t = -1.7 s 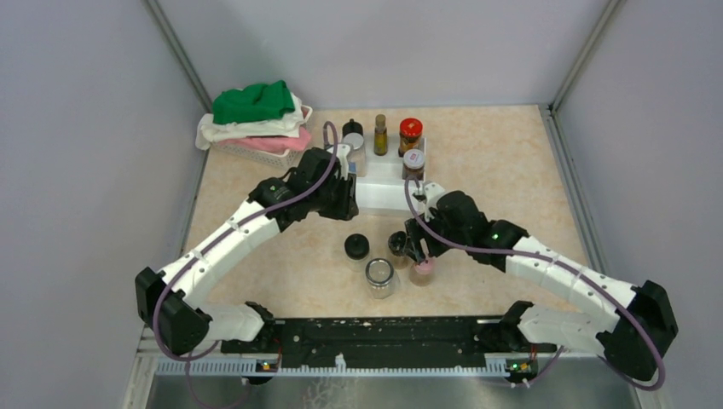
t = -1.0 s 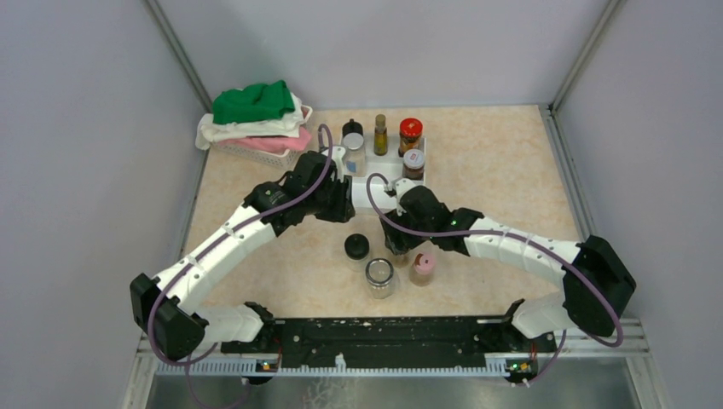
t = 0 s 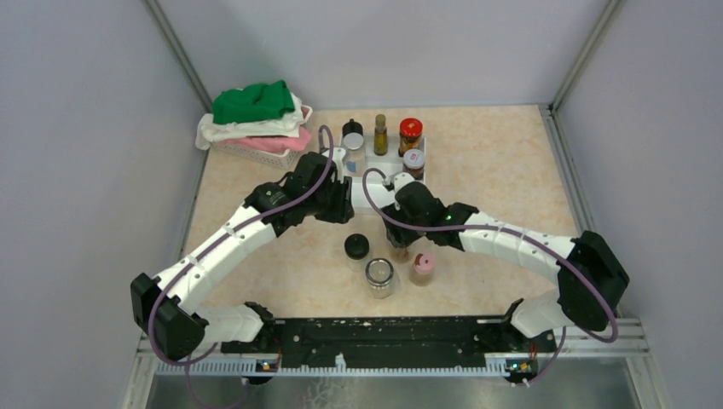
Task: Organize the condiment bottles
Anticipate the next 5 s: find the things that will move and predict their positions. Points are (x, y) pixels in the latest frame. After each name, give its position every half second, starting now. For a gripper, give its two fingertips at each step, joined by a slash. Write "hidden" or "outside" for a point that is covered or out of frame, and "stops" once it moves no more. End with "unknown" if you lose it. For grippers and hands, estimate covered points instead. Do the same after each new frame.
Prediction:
spice jar with black grinder top: (399, 245) (391, 203) (389, 175) (388, 162) (384, 157) stops
robot's right gripper: (389, 235)/(407, 226) (376, 197)/(394, 187) (385, 160)/(403, 154) (376, 143)/(394, 137) (374, 145)/(392, 140) (372, 142)/(389, 138) (376, 149)/(393, 145) (378, 153)/(395, 149) (381, 156)/(399, 152) (375, 153)/(392, 148) (370, 155)/(397, 147)

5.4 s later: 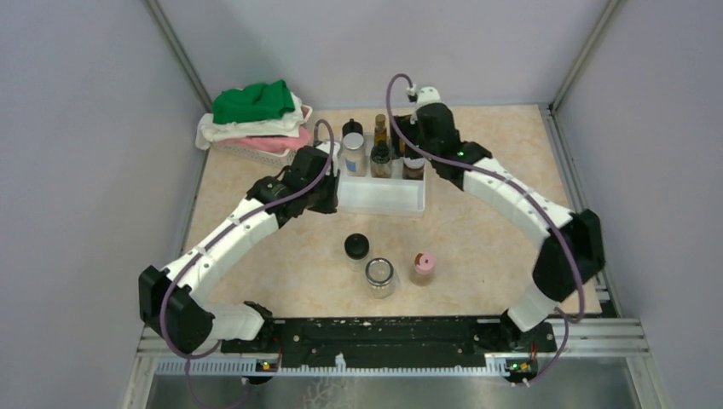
white organizer tray: (381, 176) (381, 176) (381, 176) (381, 176) (381, 176) (382, 179) (388, 186) stops
spice jar with black grinder top: (382, 162) (382, 162) (382, 162) (382, 162) (382, 162) (383, 164) (389, 171) stops
silver-lidded jar with blue label: (354, 155) (354, 155) (354, 155) (354, 155) (354, 155) (355, 159) (364, 166) (367, 170) stops
bottle with black pointed cap: (352, 133) (352, 133) (352, 133) (352, 133) (352, 133) (352, 138) (357, 145) (361, 148) (363, 149) hidden hidden
slim yellow oil bottle: (381, 136) (381, 136) (381, 136) (381, 136) (381, 136) (381, 138) (385, 145) stops
red-lidded sauce jar: (410, 137) (410, 137) (410, 137) (410, 137) (410, 137) (410, 139) (415, 145) stops
white-lidded brown sauce jar: (413, 165) (413, 165) (413, 165) (413, 165) (413, 165) (415, 167) (422, 172) (425, 176) stops
robot's left gripper: (331, 201)/(336, 202) (324, 205)/(330, 206) (331, 195)/(340, 196) (332, 194)/(339, 195) (327, 196)/(335, 197) (330, 206)/(336, 207) (341, 218)/(348, 218) (337, 218)/(346, 219) (330, 167)/(359, 171) (349, 159)/(373, 166) (356, 162)/(378, 169)
robot's right gripper: (391, 144)/(418, 139) (427, 205)/(444, 205) (417, 206)/(434, 206) (412, 200)/(427, 200) (417, 201)/(425, 201) (426, 202)/(428, 202) (436, 210)/(438, 210) (437, 216)/(443, 216) (432, 198)/(456, 198) (439, 190)/(463, 191) (438, 197)/(462, 198)

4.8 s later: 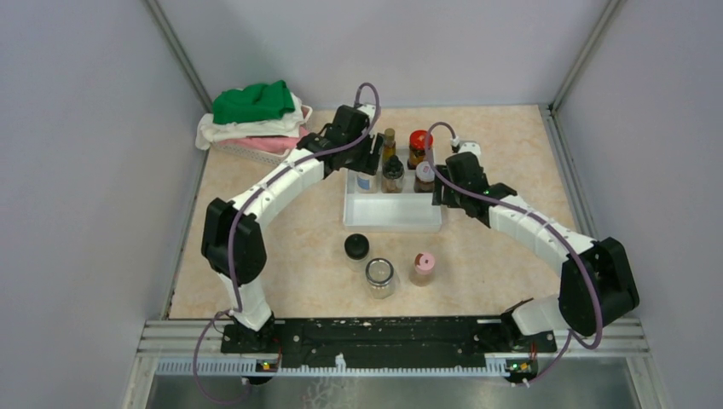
robot's left gripper: (354, 160)/(376, 167) (356, 162)/(378, 169) (358, 156)/(379, 163) (357, 157)/(376, 163) (346, 159)/(366, 162) (348, 157)/(368, 156) (352, 155)/(372, 152) (351, 160)/(371, 156) (345, 164)/(368, 158) (340, 173)/(368, 168) (345, 160)/(375, 158)
robot's right gripper: (438, 194)/(461, 195) (440, 197)/(463, 198) (439, 198)/(462, 199) (438, 201)/(461, 202) (438, 204)/(461, 205) (439, 203)/(462, 204) (441, 207)/(464, 208) (441, 211)/(464, 211) (442, 214)/(465, 214) stops

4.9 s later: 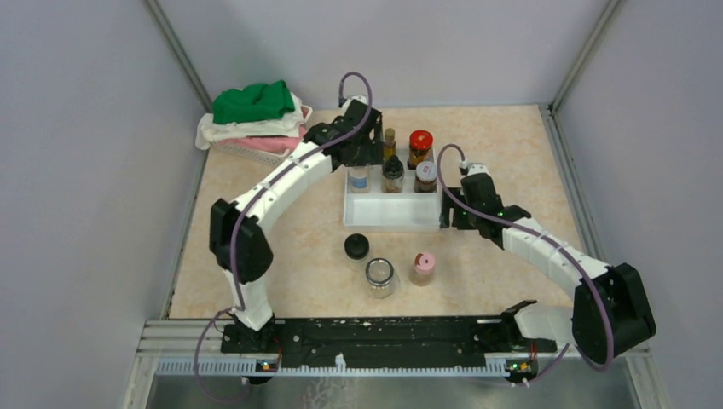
pink-lidded spice jar: (423, 269) (423, 269) (422, 266) (422, 251) (428, 218) (425, 202) (423, 208) stops
robot's left gripper: (345, 160)/(375, 158) (345, 189)/(354, 190) (332, 216)/(342, 218) (322, 219)/(354, 226) stops
robot's right gripper: (442, 217)/(467, 217) (419, 235)/(443, 229) (411, 262)/(434, 256) (413, 255)/(429, 251) (424, 192)/(441, 190) (419, 193)/(435, 191) (416, 201)/(431, 199) (414, 204)/(442, 199) (404, 219)/(431, 211) (374, 272)/(401, 254) (356, 277)/(380, 257)

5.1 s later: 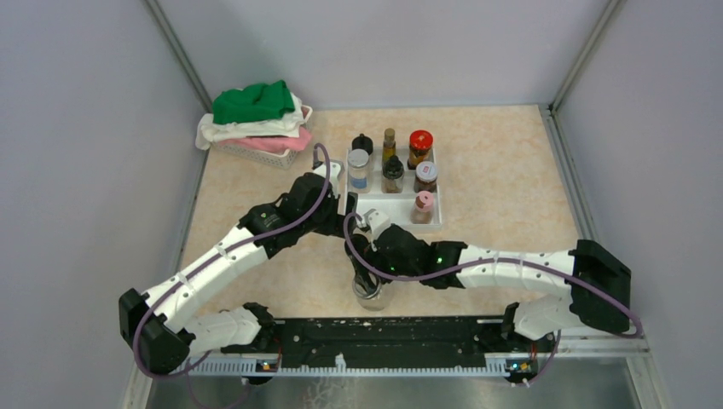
clear glass jar with metal rim: (369, 291) (376, 291) (377, 291) (376, 292) hidden hidden hidden hidden (394, 198) stops
robot's right gripper: (356, 278)/(381, 258) (377, 273)/(405, 255) (378, 285)/(402, 263) (371, 302)/(392, 276) (366, 295)/(388, 269) (367, 288)/(386, 269) (375, 274)/(394, 256) (395, 216)/(419, 204) (383, 196)/(406, 185) (392, 192)/(413, 182) (391, 201)/(408, 186)

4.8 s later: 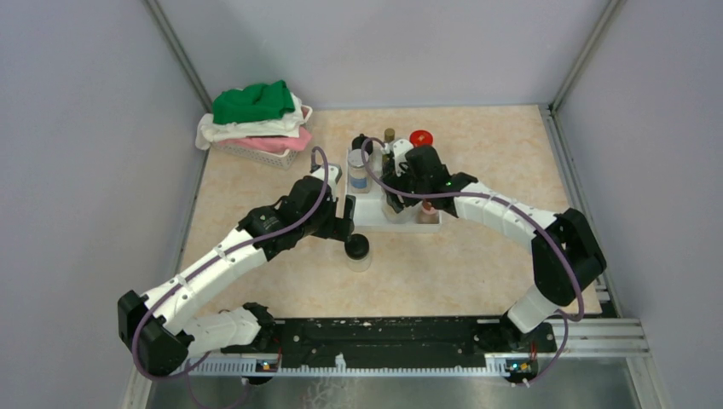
clear glass jar with metal rim: (395, 202) (396, 204) (396, 204) (396, 204) (396, 204) (395, 204) (392, 204) (384, 204) stops
robot's right gripper: (390, 199)/(409, 187) (393, 203)/(405, 186) (389, 202)/(403, 182) (392, 186)/(413, 167) (392, 196)/(411, 180) (386, 200)/(401, 185) (382, 204)/(394, 186) (384, 213)/(392, 192) (383, 211)/(390, 192) (371, 205)/(378, 186) (363, 206)/(374, 181)

